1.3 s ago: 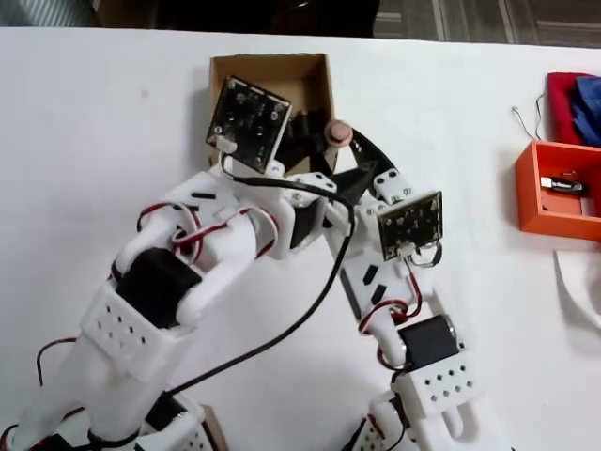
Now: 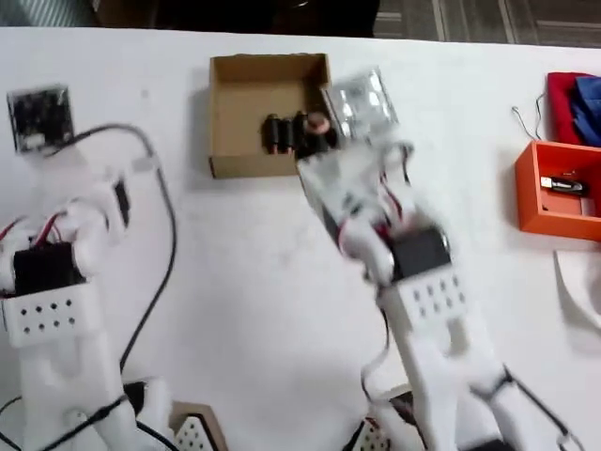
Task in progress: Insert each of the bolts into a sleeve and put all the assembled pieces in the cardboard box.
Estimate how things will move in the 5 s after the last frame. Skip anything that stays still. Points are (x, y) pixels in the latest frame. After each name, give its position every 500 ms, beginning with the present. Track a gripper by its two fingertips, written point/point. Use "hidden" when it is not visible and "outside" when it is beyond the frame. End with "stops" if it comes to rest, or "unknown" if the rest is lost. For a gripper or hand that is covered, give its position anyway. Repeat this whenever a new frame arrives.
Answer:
copper bolt in black sleeve: (316, 131) (290, 122) (264, 113) (248, 107) hidden hidden (250, 131) stops
left gripper: (101, 199)/(66, 203) (103, 244)/(74, 246) (104, 288)/(82, 289) (105, 315)/(86, 315) (105, 315)/(86, 315) (105, 315)/(87, 315) (106, 315)/(87, 315) (106, 315)/(87, 315) (106, 315)/(87, 315) (105, 312)/(87, 312) (109, 290)/(89, 290)
right gripper: (306, 134)/(330, 132) (282, 126)/(302, 122) (258, 118)/(275, 113) (245, 114)/(259, 109) (245, 118)/(260, 112) (246, 124)/(259, 118) (244, 133)/(257, 128) (242, 133)/(257, 128) (245, 125)/(264, 118) (281, 80)/(301, 75) (383, 64)/(407, 63)

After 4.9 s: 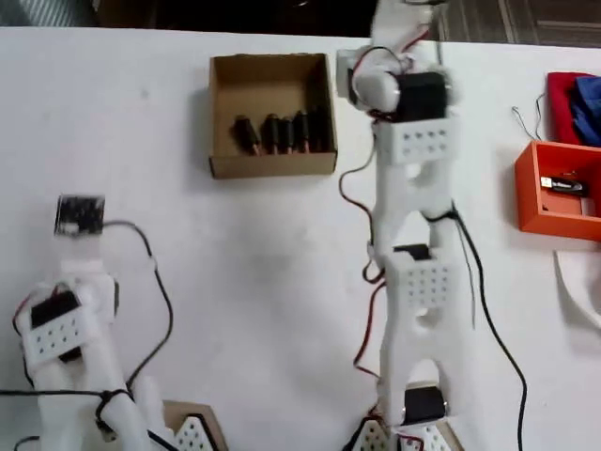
left gripper: (102, 301)/(84, 301) (136, 247)/(113, 247) (160, 253)/(140, 251) (174, 283)/(157, 281) (173, 305)/(156, 303) (173, 309)/(156, 307) (173, 309)/(156, 307) (169, 325)/(152, 324) (163, 319)/(146, 319) stops
right gripper: (364, 52)/(387, 51) (457, 114)/(489, 114) (417, 252)/(441, 253) (392, 283)/(411, 285) (390, 308)/(409, 311) stops

